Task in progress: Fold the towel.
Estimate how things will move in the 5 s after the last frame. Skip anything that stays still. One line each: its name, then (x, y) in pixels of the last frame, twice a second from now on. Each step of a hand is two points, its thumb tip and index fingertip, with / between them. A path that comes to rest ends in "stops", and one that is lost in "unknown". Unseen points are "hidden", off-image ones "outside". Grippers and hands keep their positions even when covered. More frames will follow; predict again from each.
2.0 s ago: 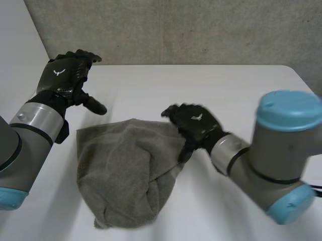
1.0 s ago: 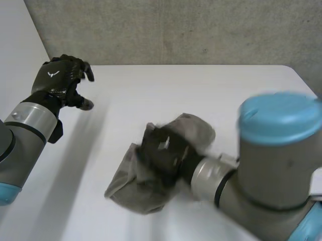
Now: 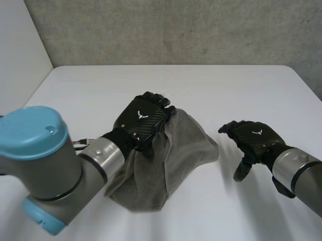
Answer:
gray towel: (161, 161) (149, 127) (138, 93) (119, 147) (119, 147) (143, 154) (163, 160) (172, 162) (174, 161) (180, 135) (169, 109)
left hand: (150, 156)/(174, 110) outside outside (55, 131)/(49, 106) (73, 145)/(74, 114) (86, 155)/(91, 122) (97, 167)/(110, 134) (104, 179)/(122, 154) (102, 183)/(113, 168) (99, 133)/(105, 121) (90, 106)/(94, 95)
right hand: (237, 179)/(219, 131) (237, 170)/(222, 124) (236, 161)/(224, 116) (198, 169)/(178, 123) (173, 173)/(151, 135) (213, 166)/(197, 142) (235, 158)/(218, 131) (217, 158)/(198, 123) (198, 161)/(185, 145) (209, 109)/(200, 97) (219, 103)/(209, 92)

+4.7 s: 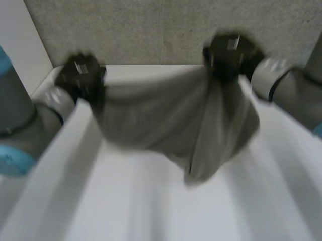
gray towel: (184, 118) (160, 103) (162, 145) (163, 149) (165, 152) (168, 156) (173, 155) (179, 151) (185, 145) (181, 122) (163, 70)
left hand: (99, 100)/(103, 88) (84, 110)/(88, 99) (98, 162)/(102, 151) (97, 166)/(102, 154) (96, 167)/(101, 156) (96, 169)/(102, 158) (95, 166)/(100, 155) (92, 160)/(96, 148) (89, 145)/(93, 134) (83, 95)/(86, 85) (59, 55)/(61, 42)
right hand: (215, 78)/(207, 65) (221, 120)/(210, 109) (225, 171)/(203, 151) (241, 179)/(207, 150) (254, 188)/(224, 164) (249, 184)/(229, 166) (253, 177)/(238, 163) (263, 170)/(249, 155) (269, 155)/(256, 141) (258, 107)/(250, 95) (265, 78)/(255, 60)

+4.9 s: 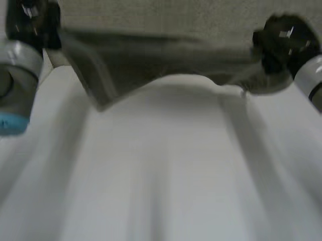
gray towel: (162, 62) (168, 102) (174, 133) (174, 131) (175, 121) (171, 134) (163, 62) (161, 92) (167, 120) (170, 141) (170, 141)
left hand: (57, 44)/(59, 31) (66, 97)/(69, 85) (74, 140)/(78, 129) (70, 138)/(75, 126) (50, 117)/(55, 103) (46, 110)/(51, 96) outside (65, 80)/(68, 69) (43, 111)/(48, 97) (72, 116)/(77, 105) (87, 114)/(92, 100)
right hand: (266, 65)/(257, 48) (262, 131)/(249, 111) (260, 184)/(244, 160) (270, 174)/(254, 145) (291, 117)/(279, 97) (288, 122)/(274, 106) outside (256, 98)/(247, 83) (288, 122)/(276, 104) (267, 136)/(253, 121) (255, 131)/(241, 115)

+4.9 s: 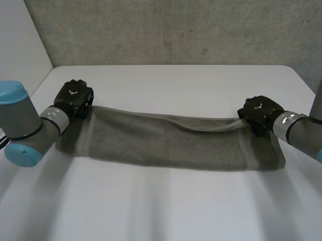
left hand: (87, 112)/(91, 103) (88, 120)/(96, 87) (74, 123)/(81, 86) (69, 130)/(80, 101) (75, 128)/(83, 109) (79, 127)/(86, 115) (80, 126)/(87, 113) (80, 124)/(87, 113) (80, 115)/(86, 106) (78, 115)/(86, 99) (70, 135)/(85, 101)
right hand: (253, 130)/(241, 117) (262, 137)/(241, 104) (268, 152)/(247, 110) (265, 166)/(243, 126) (264, 170)/(242, 129) (263, 172)/(240, 132) (263, 173)/(240, 132) (262, 173)/(240, 133) (264, 173)/(241, 132) (266, 175)/(245, 133) (269, 180)/(249, 140)

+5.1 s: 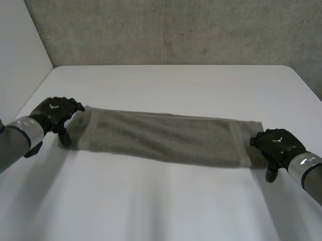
gray towel: (168, 138) (169, 138) (179, 140) (179, 140) (198, 142) (204, 143) (175, 146) (175, 146) (179, 147) (176, 149) (167, 151)
left hand: (68, 145)/(84, 110) (64, 162)/(82, 126) (64, 160)/(82, 126) (65, 162)/(83, 127) (60, 159)/(78, 122) (55, 153)/(72, 113) (84, 132)/(99, 89) (136, 150)/(154, 107) (128, 153)/(147, 110) (116, 147)/(134, 101) (115, 130)/(129, 82)
right hand: (270, 180)/(252, 143) (269, 164)/(257, 147) (290, 162)/(279, 149) (284, 164)/(274, 149) outside (269, 91)/(261, 78) (141, 146)/(131, 132) (232, 176)/(211, 131) (236, 168)/(221, 139) (219, 141)/(207, 123) (194, 144)/(174, 114)

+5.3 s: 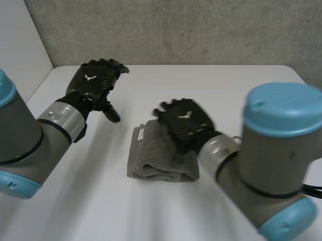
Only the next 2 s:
left hand: (117, 120)/(128, 71) (139, 170)/(151, 129) (120, 162)/(135, 122) (127, 157)/(140, 114) (142, 167)/(155, 124)
right hand: (180, 151)/(155, 113) (186, 168)/(176, 125) (177, 170)/(166, 128) (180, 164)/(171, 121) (192, 159)/(183, 115)

